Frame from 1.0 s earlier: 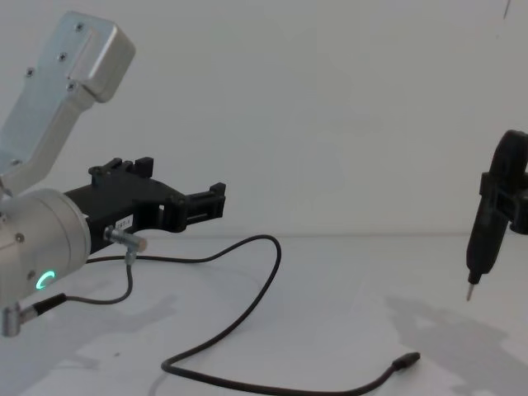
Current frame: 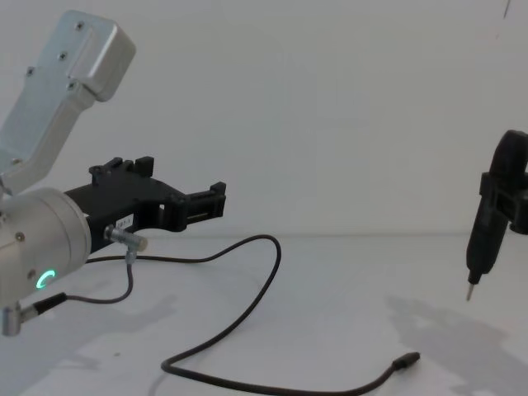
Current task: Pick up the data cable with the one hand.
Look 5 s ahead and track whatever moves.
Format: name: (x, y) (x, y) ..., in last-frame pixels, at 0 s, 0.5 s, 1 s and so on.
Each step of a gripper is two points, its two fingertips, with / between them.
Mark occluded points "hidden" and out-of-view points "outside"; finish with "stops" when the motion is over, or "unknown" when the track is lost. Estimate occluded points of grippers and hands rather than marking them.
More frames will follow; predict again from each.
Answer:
left gripper: (219, 195)/(146, 166) (219, 195)/(146, 166) (219, 195)/(146, 166) (228, 199)/(156, 169) (248, 210)/(180, 177) (269, 221)/(205, 185) (282, 255)/(229, 210) (287, 298)/(248, 243) (301, 338)/(263, 277) (317, 368)/(278, 316) (332, 394)/(292, 353)

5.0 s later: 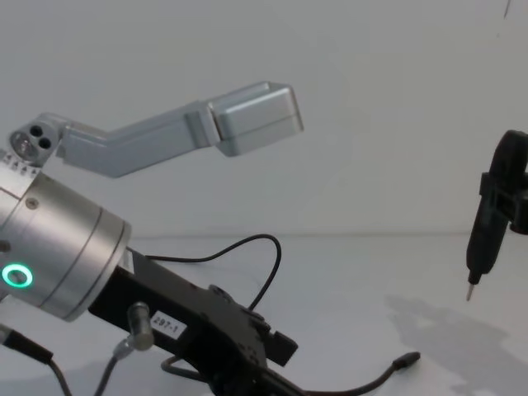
black data cable: (241, 318) (239, 314) (236, 305) (233, 297) (234, 279) (236, 270) (237, 267) stops
black voltage tester pen: (496, 210) (498, 202) (502, 187) (506, 171) (510, 144) (509, 132) (509, 130) (503, 132) (496, 135) (488, 138) (485, 139)
left gripper: (332, 394)/(291, 351) (329, 385)/(300, 356) (324, 366)/(307, 345) (319, 346)/(313, 334) (331, 311)/(328, 301) (339, 291)/(336, 281) (342, 286)/(339, 276) stops
right gripper: (487, 186)/(501, 181) (489, 178)/(503, 174) (494, 163)/(508, 159) (499, 148)/(513, 144) (508, 115)/(521, 114) (508, 100)/(522, 100) (508, 98)/(522, 98) (503, 100)/(517, 101) (495, 105)/(509, 105) (487, 109)/(502, 109) (483, 110)/(498, 111)

